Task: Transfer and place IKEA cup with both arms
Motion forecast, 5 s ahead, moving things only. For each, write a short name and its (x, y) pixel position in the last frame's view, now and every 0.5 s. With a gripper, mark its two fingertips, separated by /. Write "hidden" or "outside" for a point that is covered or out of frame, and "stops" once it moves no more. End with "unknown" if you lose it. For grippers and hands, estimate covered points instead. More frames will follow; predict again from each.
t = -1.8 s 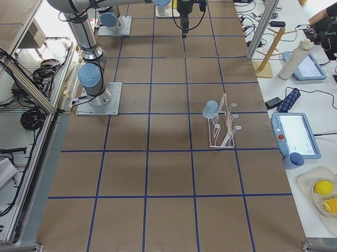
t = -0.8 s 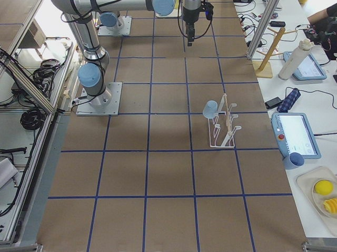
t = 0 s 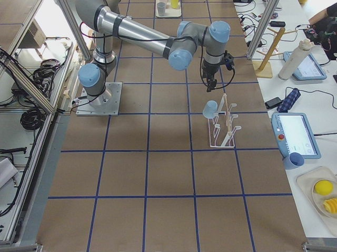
light blue cup: (210, 109) (210, 109) (210, 109) (210, 109) (209, 104) (208, 97) (206, 90) (196, 68) (186, 46) (182, 31) hidden
robot's right gripper: (204, 78)/(208, 91) (208, 93)/(213, 106) (209, 99)/(214, 112) (209, 101)/(214, 114) (210, 103)/(214, 113) (212, 101)/(215, 110) (207, 84)/(211, 93) (195, 58)/(198, 66) (186, 38)/(188, 47) (182, 22)/(182, 33) (184, 11)/(181, 23)

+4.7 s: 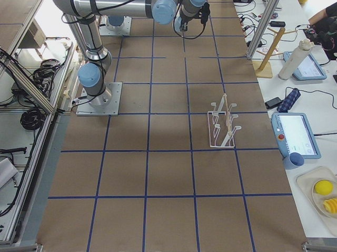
robot's right gripper: (182, 17)/(181, 28) (185, 6)/(180, 17) outside/(177, 6) outside/(175, 1) outside outside outside outside outside outside outside

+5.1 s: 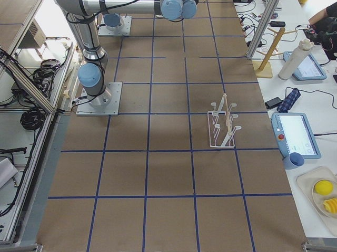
robot's left gripper: outside outside outside outside outside (178, 3)/(178, 3) (177, 5)/(177, 6) (175, 8)/(175, 8) (175, 9)/(175, 9) outside/(175, 3) outside
robot's right gripper: outside outside (178, 5)/(172, 21) (175, 27)/(172, 41) (179, 35)/(176, 47) (185, 36)/(184, 46) (186, 31)/(186, 42) (185, 32)/(185, 42) (188, 32)/(188, 42) stops

